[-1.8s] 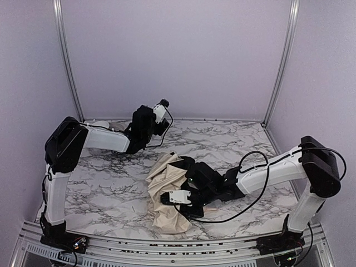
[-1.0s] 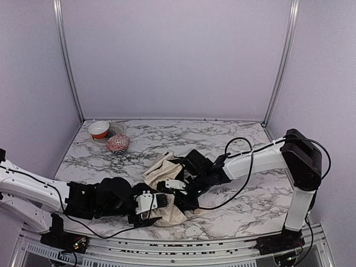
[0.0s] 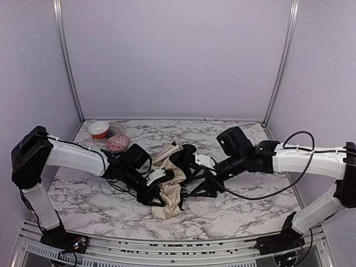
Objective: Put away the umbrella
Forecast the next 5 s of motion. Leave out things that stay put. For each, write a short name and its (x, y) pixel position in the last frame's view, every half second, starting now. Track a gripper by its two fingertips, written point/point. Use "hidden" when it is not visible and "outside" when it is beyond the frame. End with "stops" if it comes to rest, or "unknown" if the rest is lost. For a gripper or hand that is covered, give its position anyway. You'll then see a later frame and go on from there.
robot's left gripper: (163, 198)/(164, 205) (163, 194)/(166, 202) (159, 172)/(161, 192) (153, 173)/(160, 189) (164, 160)/(171, 177) (179, 141)/(183, 145) (193, 154)/(193, 154) (168, 151)/(170, 154) (147, 147)/(152, 151) (146, 146)/(156, 154) (168, 160)/(176, 165)
robot's right gripper: (191, 195)/(191, 179) (182, 156)/(189, 138) (169, 164)/(171, 158) (174, 205)/(175, 194) (186, 157)/(191, 149) (179, 161)/(180, 160) (169, 168)/(169, 167) (175, 154)/(180, 152) (161, 158)/(173, 151) (168, 158)/(168, 158) (180, 158)/(180, 158)

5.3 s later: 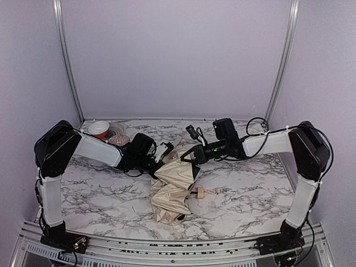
beige folding umbrella: (175, 185) (173, 186) (171, 193) (169, 195) (168, 195) (168, 195) (164, 193) (162, 192) (164, 192) (166, 192) (167, 191)
robot's left gripper: (166, 169)/(172, 174) (154, 147)/(164, 157) (172, 169)/(174, 179) (166, 166)/(166, 166) (162, 174)/(162, 174) (163, 174)/(163, 174) (164, 175)/(164, 175) (164, 175)/(165, 176) (151, 147)/(160, 156) (165, 189)/(164, 211) (159, 201)/(159, 205)
robot's right gripper: (182, 158)/(182, 158) (179, 176)/(179, 176) (173, 182)/(173, 182) (173, 182)/(174, 182) (190, 160)/(195, 154) (177, 219)/(172, 192) (164, 182)/(164, 182) (170, 177)/(170, 177) (172, 188)/(172, 188) stops

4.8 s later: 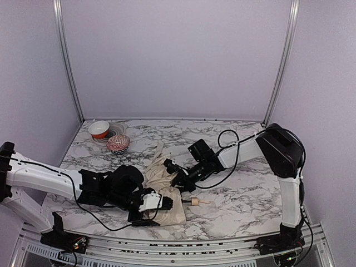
beige folding umbrella: (167, 192) (167, 189) (168, 185) (169, 182) (170, 183) (170, 186) (171, 188) (174, 188) (180, 186) stops
robot's left gripper: (161, 204)/(159, 225) (158, 188)/(158, 188) (157, 171)/(157, 171) (159, 180)/(159, 180) (160, 180)/(160, 180) (160, 178)/(160, 178) (165, 147)/(169, 156) (180, 172)/(183, 177) (176, 175)/(179, 178) (162, 164)/(169, 171) (172, 170)/(177, 179)
robot's right gripper: (171, 190)/(171, 190) (171, 192)/(171, 192) (172, 192)/(172, 191) (180, 192)/(182, 183) (171, 182)/(179, 162) (169, 182)/(171, 178) (168, 188)/(168, 188) (168, 180)/(168, 180) (187, 176)/(187, 176) (186, 181)/(186, 181) (185, 181)/(185, 181)

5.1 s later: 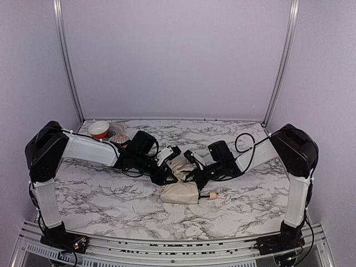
robot's left gripper: (172, 173)/(176, 180) (172, 174)/(172, 174) (171, 176)/(171, 176) (171, 176)/(171, 176) (171, 176)/(171, 176) (166, 173)/(169, 175) (142, 147)/(152, 152) (157, 177)/(160, 198) (167, 186)/(168, 200) (166, 192)/(167, 198) (167, 190)/(168, 193)
robot's right gripper: (185, 181)/(185, 181) (184, 181)/(184, 181) (189, 173)/(194, 170) (174, 197)/(179, 171) (180, 198)/(180, 176) (180, 195)/(180, 185) (177, 199)/(178, 192) (176, 195)/(177, 191) (175, 201)/(175, 198) (177, 200)/(176, 193) (187, 188)/(191, 170)

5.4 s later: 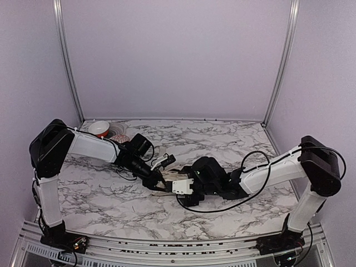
beige folding umbrella: (177, 185) (177, 185) (180, 181) (182, 177) (184, 171) (185, 164) (185, 163) (189, 159) (192, 148) (190, 129) (193, 121)
robot's left gripper: (167, 190)/(168, 192) (168, 190)/(169, 192) (160, 181)/(163, 187) (150, 164)/(155, 172) (155, 172)/(159, 180) (158, 169)/(164, 178) (157, 169)/(161, 175) (165, 173)/(165, 173) (185, 164)/(185, 164) (177, 168)/(182, 187) (190, 163)/(199, 185)
robot's right gripper: (180, 198)/(180, 173) (179, 193)/(178, 174) (180, 191)/(180, 183) (186, 183)/(187, 177) (187, 180)/(188, 175) (188, 168)/(190, 163) (189, 166)/(191, 162) (190, 164)/(193, 160) (194, 145)/(198, 141) (201, 126)/(203, 119) (201, 118)/(203, 111)

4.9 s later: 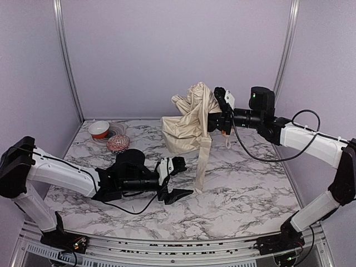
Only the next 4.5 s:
beige folding umbrella: (192, 121) (193, 121) (197, 121) (202, 123) (199, 141) (183, 166) (176, 188) (172, 197) stops
robot's left gripper: (186, 169)/(192, 191) (198, 157)/(206, 178) (201, 178)/(201, 178) (184, 167)/(184, 167) (172, 150)/(172, 150) (181, 153)/(181, 153) (180, 160)/(180, 160) (170, 163)/(170, 166) (143, 129)/(152, 145) (161, 166)/(162, 191)
robot's right gripper: (201, 117)/(203, 110) (201, 118)/(203, 112) (203, 117)/(206, 111) (212, 121)/(213, 114) (207, 152)/(206, 143) (190, 179)/(188, 169) (183, 206)/(181, 198) (173, 210)/(172, 203) (173, 208)/(172, 203) (174, 204)/(173, 201)

